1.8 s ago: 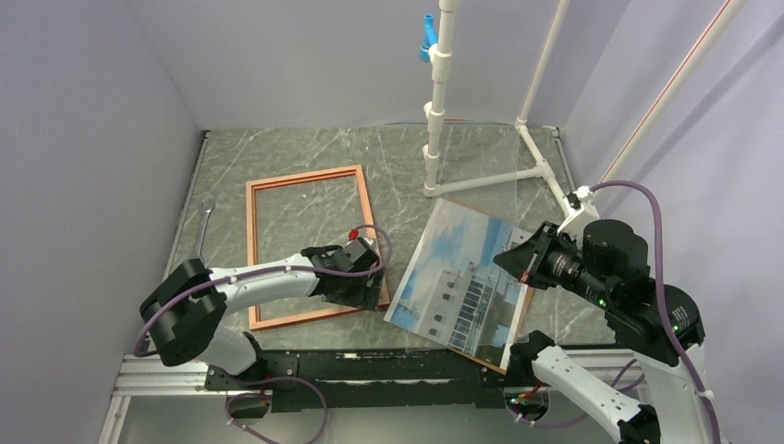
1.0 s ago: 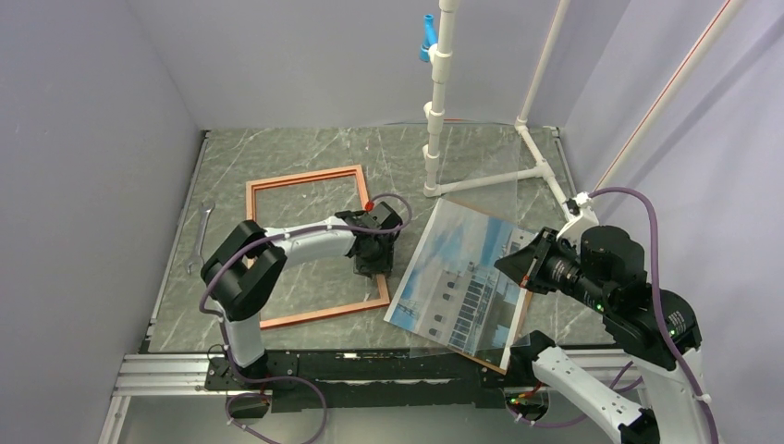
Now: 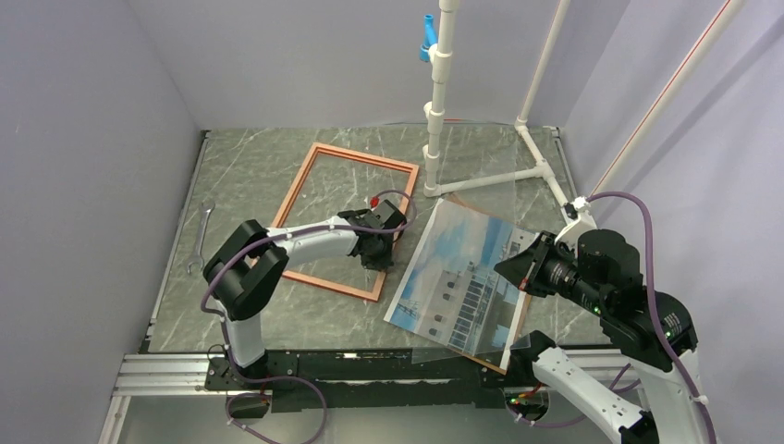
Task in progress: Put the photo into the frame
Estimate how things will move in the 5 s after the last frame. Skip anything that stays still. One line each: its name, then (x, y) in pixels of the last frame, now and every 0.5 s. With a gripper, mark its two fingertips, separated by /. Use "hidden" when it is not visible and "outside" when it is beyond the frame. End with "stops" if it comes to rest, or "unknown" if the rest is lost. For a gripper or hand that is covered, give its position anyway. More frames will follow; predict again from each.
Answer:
wooden picture frame: (343, 218) (340, 226) (337, 233) (333, 240) (334, 240) (333, 236) (329, 226) (333, 222) stops
clear glazing sheet: (472, 247) (469, 249) (466, 251) (463, 254) (466, 255) (469, 255) (472, 256) (472, 257) (465, 252) (426, 231) (379, 204)
robot's left gripper: (385, 270)/(386, 270) (358, 282)/(384, 282) (325, 304)/(348, 300) (348, 305)/(368, 300) (376, 285)/(391, 283) (386, 275)/(387, 275) (385, 259)/(386, 259) (395, 250)/(397, 249) (384, 244)/(412, 235) (345, 244)/(374, 238) (278, 253)/(312, 241)
robot's right gripper: (496, 265)/(497, 265) (497, 267)/(497, 267) (493, 269)/(494, 269) (487, 268)/(487, 268) (488, 267)/(488, 267) (492, 269)/(493, 269) (495, 269)/(495, 269) (495, 271)/(495, 271) (491, 269)/(492, 269) (447, 247)/(447, 247) (404, 213)/(404, 213)

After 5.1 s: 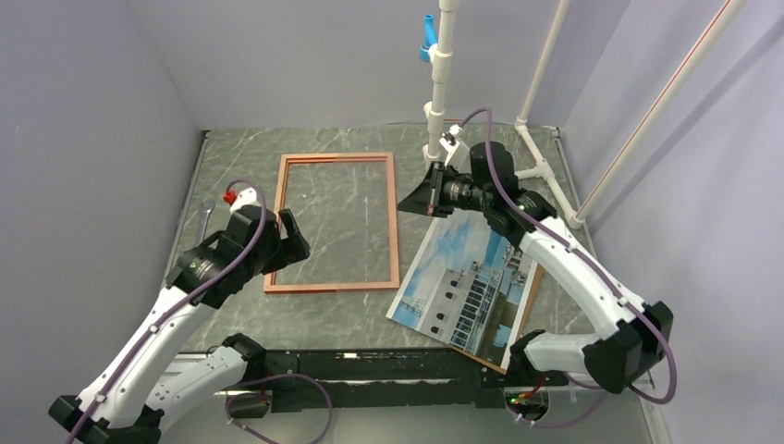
clear glazing sheet: (375, 200) (368, 193) (360, 187) (355, 185) (352, 193) (343, 200) (333, 203) (334, 203) (338, 203) (343, 203) (349, 204)
robot's left gripper: (272, 258)/(307, 245) (275, 284)/(307, 269) (280, 297)/(305, 278) (275, 293)/(297, 276) (253, 273)/(278, 257) (237, 257)/(264, 246) (233, 271)/(255, 260) (259, 273)/(273, 264) (275, 270)/(288, 261) (251, 269)/(273, 257) (268, 276)/(287, 265)
robot's right gripper: (398, 206)/(398, 206) (386, 189)/(386, 189) (388, 180)/(389, 180) (385, 171)/(385, 171) (366, 170)/(367, 170) (346, 188)/(346, 188) (333, 185)/(334, 185) (336, 184)/(337, 184) (348, 177)/(348, 177) (356, 183)/(356, 183) (367, 187)/(367, 187)

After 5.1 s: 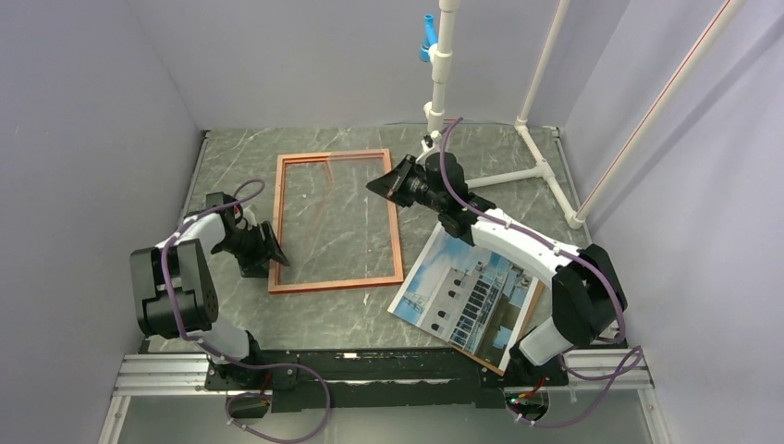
robot's left gripper: (270, 275)/(288, 263) (251, 266)/(273, 255) (246, 269)/(261, 261) (251, 276)/(268, 269) (253, 279)/(265, 275) (254, 282)/(267, 278) stops
robot's right gripper: (367, 185)/(368, 186) (352, 184)/(352, 184) (345, 178)/(345, 178) (344, 174)/(344, 174) (346, 185)/(346, 185) (349, 191)/(349, 192) (348, 183)/(348, 183) (347, 186)/(347, 186) (351, 191)/(351, 191) (356, 196)/(356, 196) (362, 193)/(362, 193)

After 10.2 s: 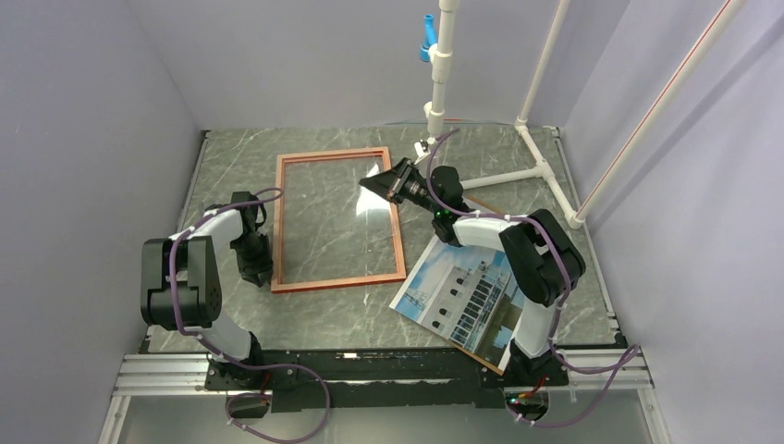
robot's right gripper: (361, 181)/(361, 181) (361, 194)/(361, 194) (360, 192)/(360, 192) (361, 197)/(361, 198) (361, 202)/(361, 203) (361, 205)/(361, 205) (359, 204)/(359, 204) (356, 202)/(356, 202) (353, 199)/(354, 199) stops

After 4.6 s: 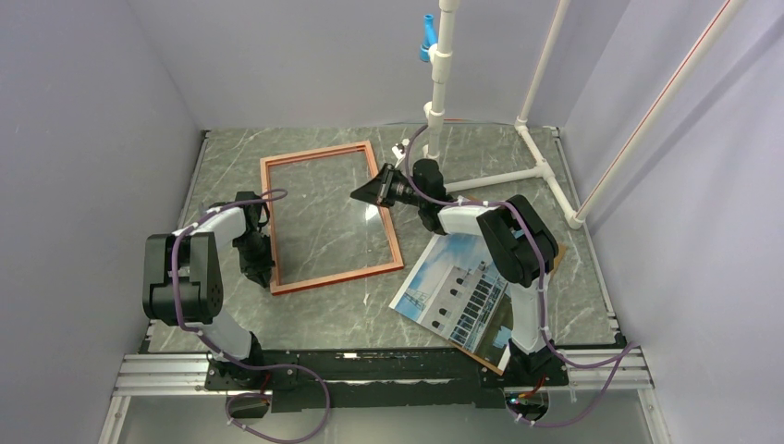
robot's left gripper: (266, 285)/(269, 285) (266, 285)/(269, 285) (266, 285)/(269, 285) (266, 285)/(269, 285) (266, 285)/(269, 285) (266, 285)/(270, 285) (267, 286)/(270, 285) (268, 283)/(277, 281) (270, 272)/(287, 263) (274, 270)/(290, 261) (255, 264)/(279, 255)
robot's right gripper: (351, 195)/(351, 195) (353, 199)/(353, 199) (356, 207)/(359, 209) (350, 204)/(362, 209) (348, 212)/(371, 215) (352, 217)/(381, 218) (360, 218)/(392, 216) (375, 234)/(406, 232) (377, 245)/(408, 246) (373, 259)/(403, 261) (373, 265)/(404, 264)

